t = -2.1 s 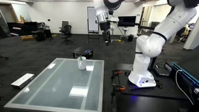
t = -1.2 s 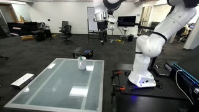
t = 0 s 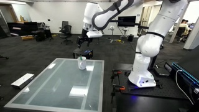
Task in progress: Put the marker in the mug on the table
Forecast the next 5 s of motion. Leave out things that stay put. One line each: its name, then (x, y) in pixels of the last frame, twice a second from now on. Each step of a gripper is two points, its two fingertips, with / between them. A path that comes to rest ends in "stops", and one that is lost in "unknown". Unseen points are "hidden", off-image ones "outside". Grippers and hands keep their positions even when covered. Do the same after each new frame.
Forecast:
gripper: (87, 46)/(79, 48) (89, 47)/(81, 49) (91, 49)/(83, 51) (91, 49)/(83, 51) (90, 49)/(83, 51) (88, 51)/(83, 53) (87, 53)/(82, 54) (85, 54)/(81, 55) (84, 56)/(81, 57) (84, 57)/(81, 58) (84, 58)/(81, 59)

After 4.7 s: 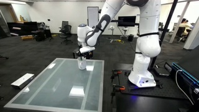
marker with green cap: (82, 62) (82, 62) (82, 62) (82, 62) (82, 62) (82, 62) (82, 62) (82, 62) (82, 61) (82, 60) (82, 57)
gripper: (84, 57)/(81, 58) (84, 58)/(81, 59) (83, 59)/(80, 60) (83, 59)/(80, 60) (83, 59)/(80, 60) (83, 59)/(80, 60) (82, 59)/(81, 60) (81, 59)/(80, 60) (81, 57)/(80, 58) (82, 56)/(80, 56) (81, 54)/(80, 54)

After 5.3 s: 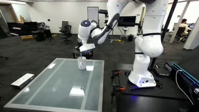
marker with green cap: (81, 56) (80, 53) (77, 52) (75, 54) (74, 58) (72, 63) (70, 71) (69, 77) (70, 82) (72, 87) (73, 89)
gripper: (81, 52)/(80, 52) (80, 48)/(78, 48) (77, 47)/(76, 47) (75, 49)/(74, 50) (74, 52)/(73, 53) (71, 58)/(70, 59) (68, 65)/(66, 66) (66, 71)/(65, 72) (68, 77)/(66, 78) (70, 82)/(69, 83) (72, 81)/(66, 85)

